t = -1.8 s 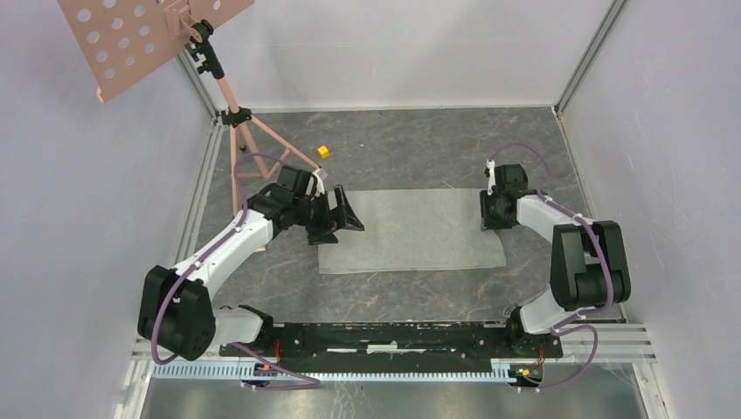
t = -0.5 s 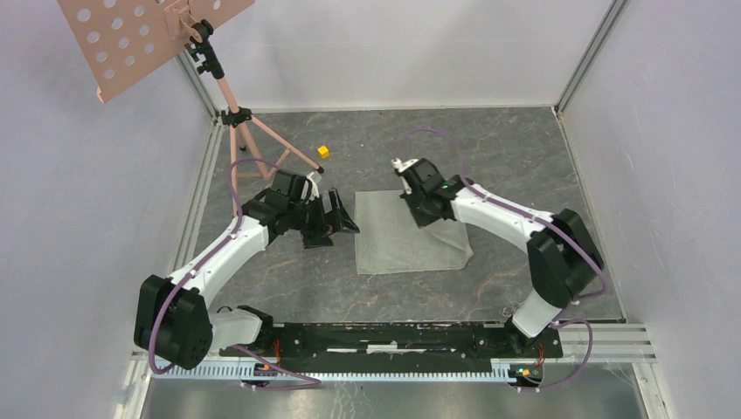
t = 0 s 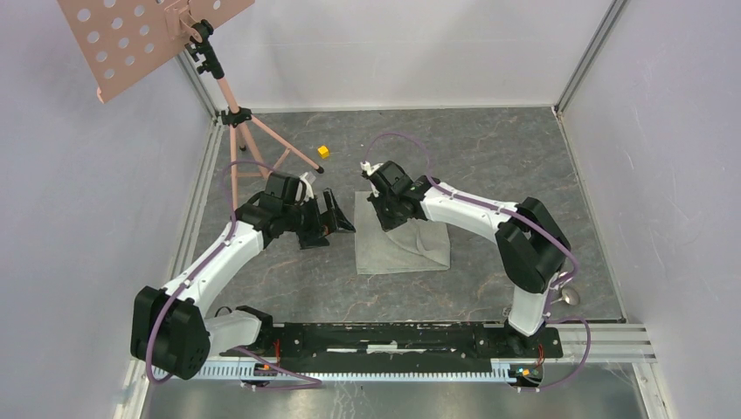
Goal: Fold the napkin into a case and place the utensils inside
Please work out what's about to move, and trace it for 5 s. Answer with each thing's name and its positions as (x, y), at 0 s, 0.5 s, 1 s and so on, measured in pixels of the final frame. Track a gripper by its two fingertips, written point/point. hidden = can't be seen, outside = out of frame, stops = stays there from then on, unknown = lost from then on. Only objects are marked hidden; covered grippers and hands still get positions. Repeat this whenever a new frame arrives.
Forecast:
robot's left gripper: (330, 242)/(353, 230) (329, 245)/(352, 233) (331, 246)/(353, 234) (331, 247)/(353, 234) (330, 248)/(352, 235) (327, 247)/(350, 235) (327, 248)/(350, 236) (327, 248)/(350, 236) (332, 238)/(355, 225) (346, 219)/(372, 211) (366, 184)/(393, 182)
robot's right gripper: (385, 225)/(385, 225) (365, 226)/(385, 217) (394, 202)/(408, 199) (390, 211)/(399, 210) (346, 204)/(355, 205) (394, 202)/(413, 195) (409, 227)/(420, 220) (414, 243)/(414, 243) (405, 258)/(419, 246) (415, 253)/(419, 251) (447, 234)/(459, 232)

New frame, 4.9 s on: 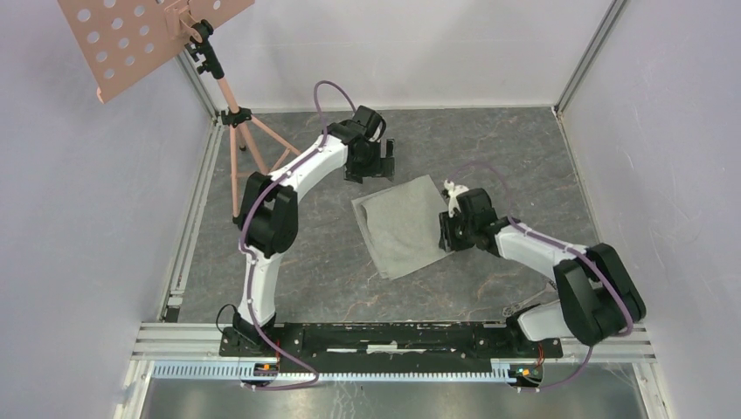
robot's left gripper: (364, 182)/(392, 180) (365, 198)/(392, 197) (362, 222)/(384, 219) (356, 236)/(378, 233) (366, 242)/(378, 241) (368, 242)/(372, 242) (365, 238)/(365, 238) (358, 239)/(367, 238) (366, 242)/(369, 242) (365, 236)/(365, 236) (361, 236)/(361, 236)
robot's right gripper: (441, 244)/(449, 242) (428, 222)/(450, 215) (430, 237)/(451, 230) (439, 263)/(456, 260) (438, 271)/(451, 272) (434, 276)/(443, 277) (438, 279)/(438, 279) (437, 280)/(439, 281) (436, 281)/(440, 281) (436, 277)/(436, 277) (434, 277)/(435, 277)

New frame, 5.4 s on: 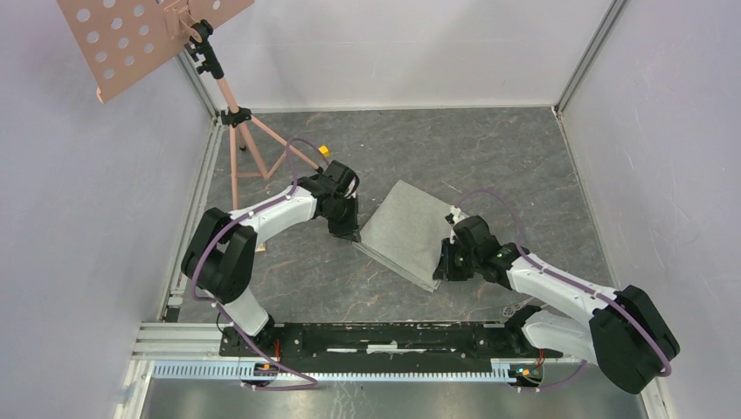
robot's left gripper: (359, 239)/(359, 239) (356, 243)/(356, 243) (346, 246)/(354, 245) (362, 228)/(368, 227) (360, 241)/(364, 240) (358, 241)/(362, 241) (356, 243)/(360, 242) (356, 243)/(360, 243) (356, 245)/(359, 244) (354, 253)/(359, 252) (353, 272)/(360, 271)
robot's right gripper: (434, 276)/(434, 276) (434, 277)/(434, 277) (434, 282)/(446, 282) (417, 250)/(426, 249) (436, 240)/(451, 237) (449, 218)/(461, 219) (438, 212)/(454, 210) (383, 196)/(394, 195) (382, 188)/(392, 187) (416, 204)/(429, 200) (438, 226)/(453, 222)

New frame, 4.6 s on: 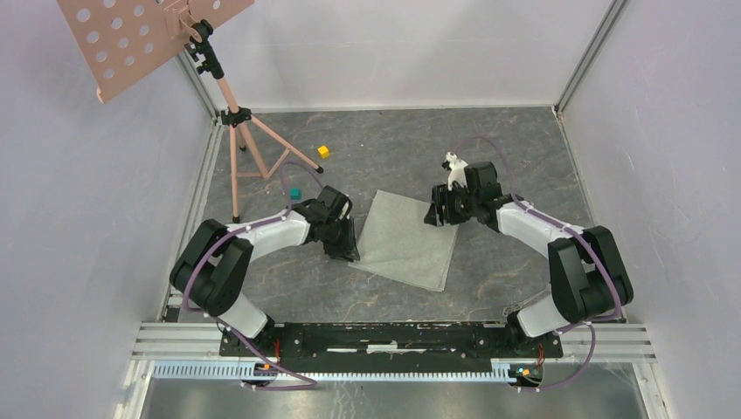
robot's left gripper: (354, 259)/(359, 259) (358, 277)/(365, 277) (363, 276)/(376, 275) (356, 273)/(375, 270) (355, 274)/(374, 271) (353, 274)/(372, 272) (351, 279)/(367, 277) (351, 286)/(360, 285) (353, 285)/(363, 284) (356, 288)/(360, 287) (359, 289)/(362, 288)
robot's right gripper: (425, 219)/(439, 216) (442, 219)/(457, 215) (440, 221)/(456, 216) (447, 273)/(457, 273) (449, 280)/(456, 280) (449, 282)/(452, 282) (438, 268)/(438, 268) (406, 233)/(406, 233) (386, 215)/(386, 215) (380, 214)/(380, 214) (377, 213)/(377, 213)

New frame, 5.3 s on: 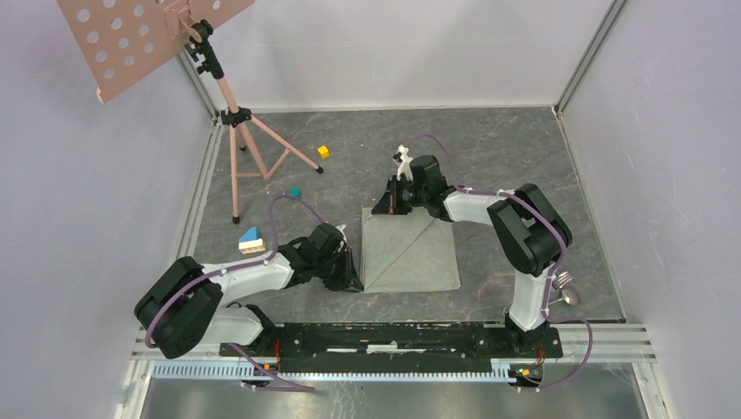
robot's left gripper: (359, 289)/(362, 288) (360, 289)/(361, 288) (360, 289)/(361, 288) (359, 288)/(361, 288) (347, 292)/(360, 289) (372, 257)/(381, 255) (373, 276)/(379, 275) (367, 268)/(379, 267) (352, 260)/(369, 260) (332, 268)/(354, 265) (322, 271)/(343, 263)
robot's right gripper: (374, 211)/(374, 211) (372, 210)/(372, 210) (372, 212)/(372, 212) (373, 210)/(373, 210) (368, 204)/(376, 203) (410, 198)/(421, 198) (424, 207)/(434, 208) (408, 215)/(419, 211) (425, 272)/(432, 269) (407, 265)/(422, 254) (388, 292)/(397, 284)

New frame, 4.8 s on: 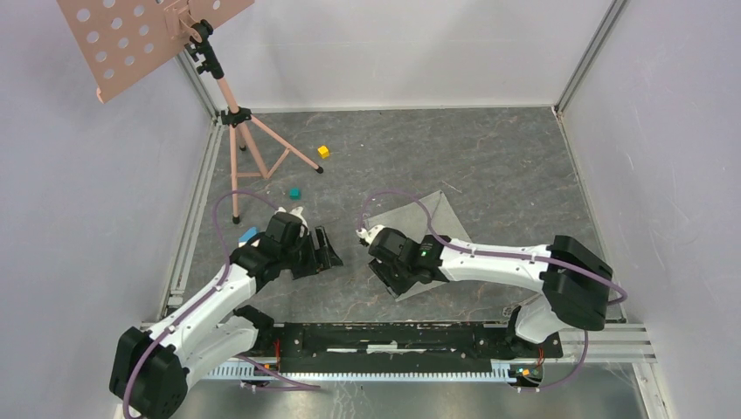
grey cloth napkin: (421, 244) (421, 244) (422, 244) (423, 244) (423, 244) (423, 243) (386, 243) (283, 249) (318, 277) (351, 262) (352, 259)
robot's left gripper: (320, 270)/(342, 263) (323, 271)/(344, 264) (321, 270)/(343, 263) (342, 259)/(359, 245) (369, 255)/(382, 240) (378, 239)/(383, 233) (355, 227)/(355, 227) (271, 208)/(271, 208) (348, 235)/(348, 235) (377, 212)/(393, 211) (344, 218)/(367, 215)
robot's right gripper: (390, 289)/(397, 283) (389, 294)/(399, 285) (394, 292)/(398, 287) (398, 281)/(398, 281) (398, 274)/(398, 274) (401, 269)/(401, 269) (373, 280)/(373, 280) (291, 284)/(291, 284) (376, 282)/(376, 282) (408, 284)/(414, 282) (399, 281)/(413, 274)

